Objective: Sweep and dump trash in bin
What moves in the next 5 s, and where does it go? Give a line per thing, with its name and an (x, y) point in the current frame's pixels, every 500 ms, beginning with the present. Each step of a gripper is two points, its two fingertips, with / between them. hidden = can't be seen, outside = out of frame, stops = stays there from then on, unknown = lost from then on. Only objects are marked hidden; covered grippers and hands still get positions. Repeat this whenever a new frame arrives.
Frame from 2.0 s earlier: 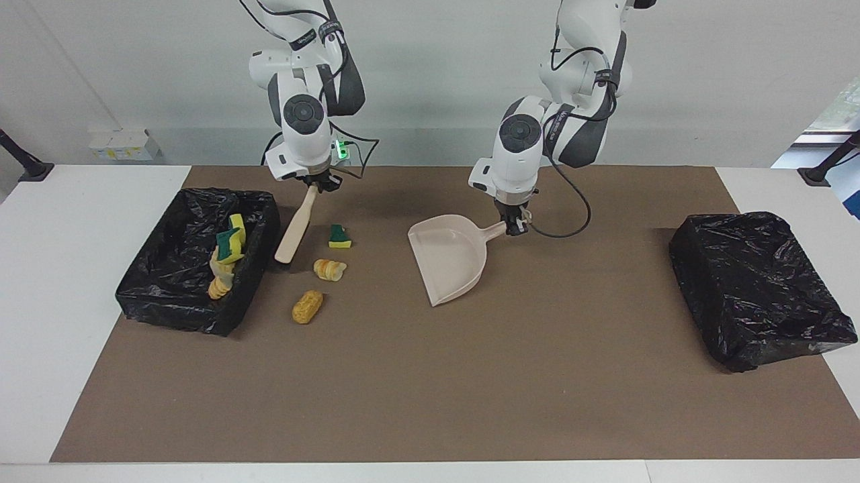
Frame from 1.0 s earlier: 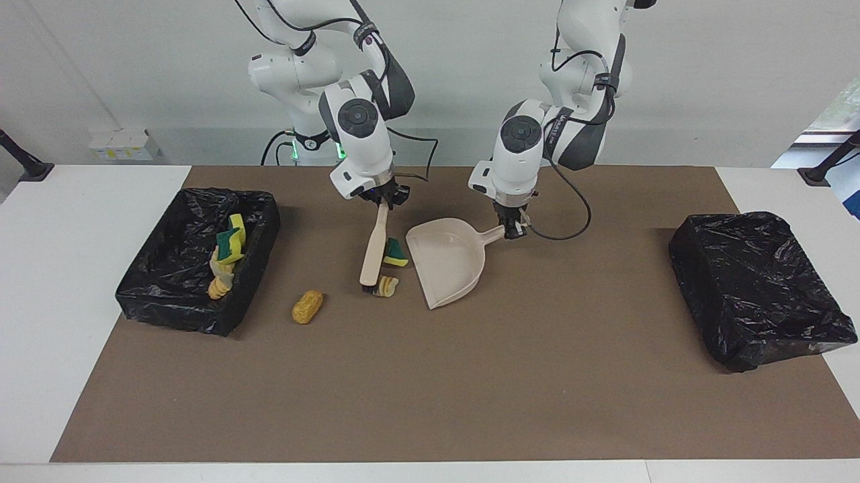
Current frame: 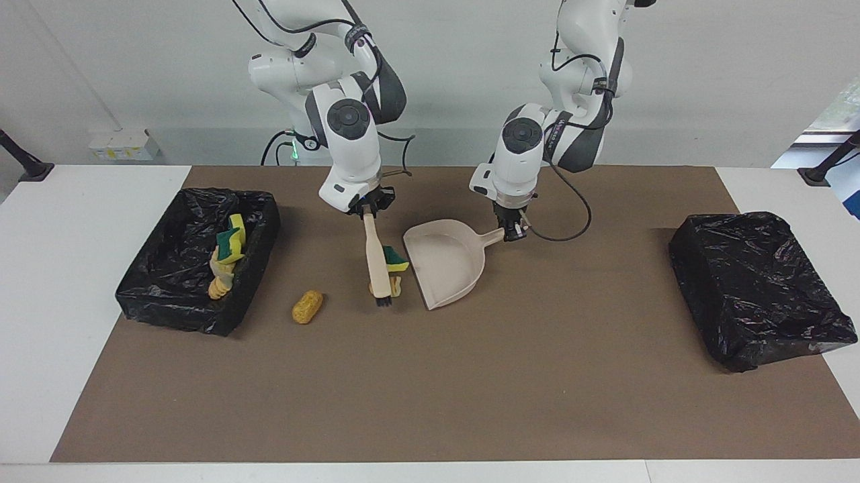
beige hand brush: (376, 258) (357, 268) (380, 268) (421, 254) (414, 257) (409, 261) (409, 264) (414, 264) stops
yellow and green sponge: (395, 259) (377, 268) (396, 265) (438, 251) (435, 252) (432, 257) (433, 263) (440, 267) (438, 273) (438, 274) (427, 283)
striped croissant: (386, 286) (386, 286) (397, 282) (435, 268) (435, 268) (435, 272) (436, 275) (439, 277) (443, 278) stops
robot's right gripper: (362, 218)/(373, 216) (342, 228)/(352, 226) (362, 229)/(372, 226) (413, 214)/(422, 212) (405, 217)/(415, 215) (395, 221)/(405, 219) (402, 224)/(412, 223) (428, 223)/(437, 224) (434, 222)/(443, 224) (427, 216)/(437, 218) (430, 214)/(439, 216)

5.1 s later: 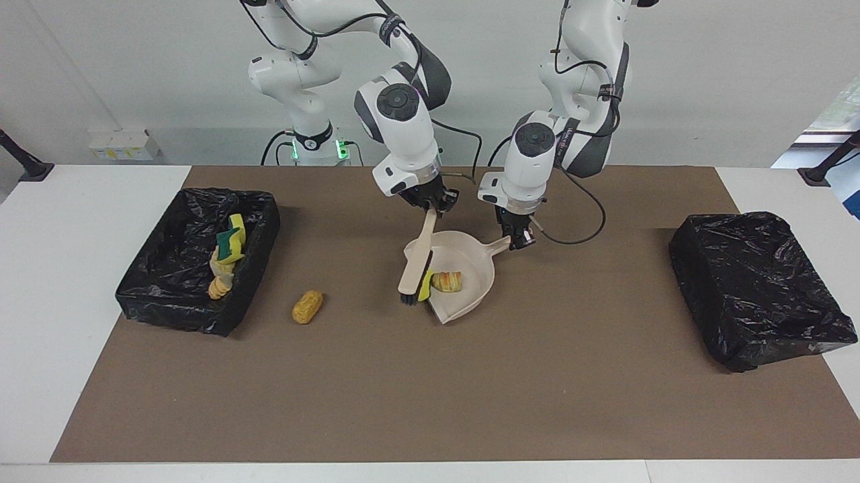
beige hand brush: (417, 259) (410, 263) (363, 272) (295, 281) (280, 289) (317, 281) (349, 277) (370, 271) (414, 253) (420, 250) (405, 250)
beige dustpan: (454, 271) (456, 275) (467, 280) (484, 283) (501, 285) (478, 278) (465, 270) (457, 262) (450, 269) (450, 281) (468, 287)
yellow and green sponge: (426, 284) (426, 288) (435, 292) (454, 294) (495, 290) (471, 284) (458, 276) (450, 269) (445, 271) (449, 277) (463, 284)
striped croissant: (447, 282) (449, 285) (460, 289) (478, 293) (517, 296) (494, 289) (482, 279) (473, 271) (465, 278) (465, 288) (482, 297)
golden oval bread roll: (308, 306) (308, 306) (308, 306) (308, 306) (311, 304) (336, 293) (368, 287) (390, 283) (432, 265) (438, 267) (445, 272)
robot's left gripper: (506, 240)/(512, 249) (506, 241)/(513, 250) (513, 248)/(520, 257) (537, 256)/(543, 267) (551, 260)/(557, 271) (533, 255)/(539, 265) (528, 242)/(534, 251) (511, 230)/(516, 239) (505, 238)/(511, 248) (505, 253)/(510, 263) (523, 263)/(529, 274)
robot's right gripper: (429, 215)/(439, 216) (422, 217)/(432, 218) (346, 223)/(357, 223) (289, 233)/(300, 233) (273, 244)/(284, 243) (305, 239)/(316, 238) (342, 235)/(351, 234) (369, 228)/(378, 228) (410, 209)/(419, 207) (412, 209)/(422, 207) (395, 209)/(406, 207)

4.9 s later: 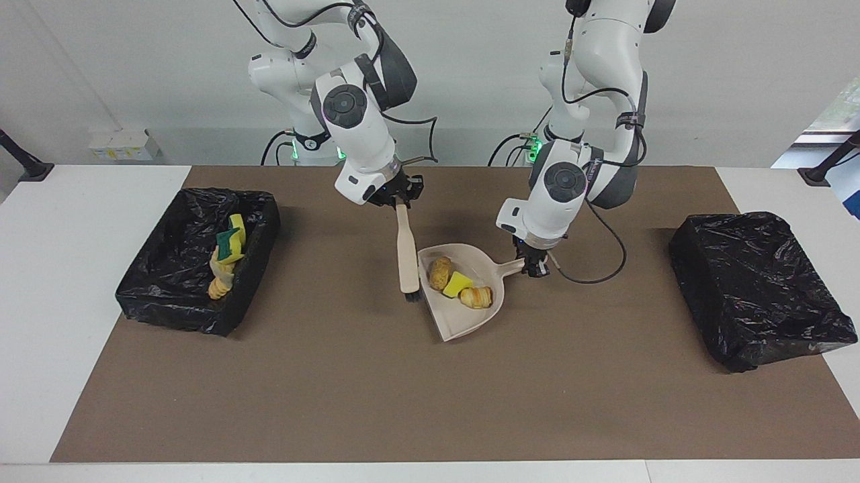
beige hand brush: (407, 252) (397, 241) (421, 227) (457, 212) stops
beige dustpan: (462, 287) (495, 287) (562, 277) (655, 245) (734, 216) (779, 228) (793, 242) (813, 224) (791, 215) (713, 225) (638, 231)
yellow and green sponge: (457, 284) (489, 283) (554, 274) (646, 242) (726, 211) (769, 220) (782, 234) (748, 248) (731, 255) hidden (731, 255)
striped croissant: (476, 297) (510, 298) (575, 290) (666, 262) (747, 233) (795, 239) (811, 247) (770, 266) (748, 275) stops
golden oval bread roll: (439, 272) (473, 270) (539, 258) (634, 224) (714, 196) (756, 206) (765, 218) (733, 231) (718, 237) hidden (718, 237)
robot's left gripper: (520, 262)/(525, 273) (548, 264)/(553, 275) (624, 253)/(631, 266) (716, 236)/(722, 248) (798, 202)/(807, 212) (856, 196)/outside outside outside outside (797, 176)/(807, 188) (712, 200)/(720, 212)
robot's right gripper: (397, 208)/(407, 206) (386, 199)/(396, 197) (406, 188)/(416, 187) (455, 174)/(464, 175) (456, 176)/(465, 176) (453, 182)/(461, 181) (451, 183)/(460, 183) (450, 184)/(459, 183) (451, 184)/(464, 183) (432, 184)/(460, 179) (399, 186)/(436, 182)

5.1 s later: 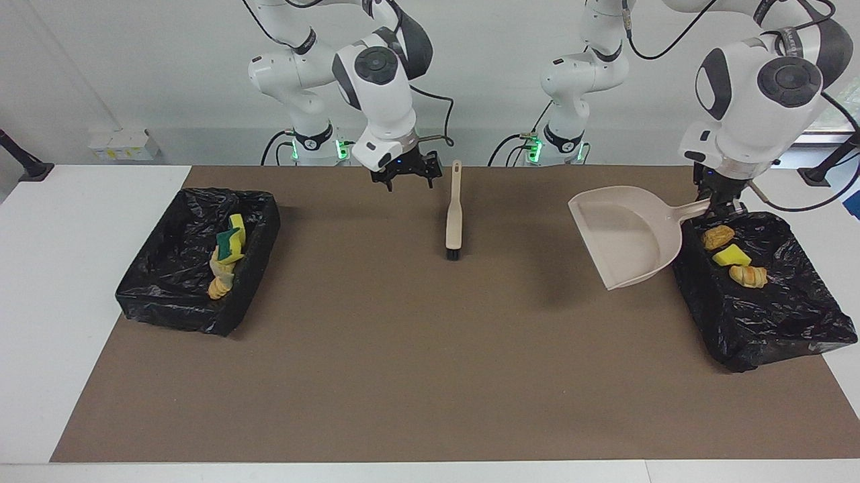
beige dustpan: (629, 232) (576, 278) (538, 304) (500, 318) (466, 328) (458, 331) stops
robot's left gripper: (703, 203)/(711, 214) (628, 233)/(638, 242) (565, 240)/(577, 246) (501, 251)/(514, 253) (457, 265)/(469, 266) (450, 264)/(480, 264) (531, 270)/(570, 266) (621, 249)/(664, 250) (664, 207)/(711, 209) (669, 193)/(716, 194) (665, 188)/(712, 190)
robot's right gripper: (393, 189)/(430, 185) (321, 198)/(362, 199) (257, 191)/(303, 197) (234, 178)/(281, 188) (211, 185)/(260, 191) (228, 179)/(275, 184) (234, 177)/(281, 182) (235, 178)/(282, 182) (235, 178)/(282, 182) (235, 178)/(282, 182) (224, 178)/(270, 183)

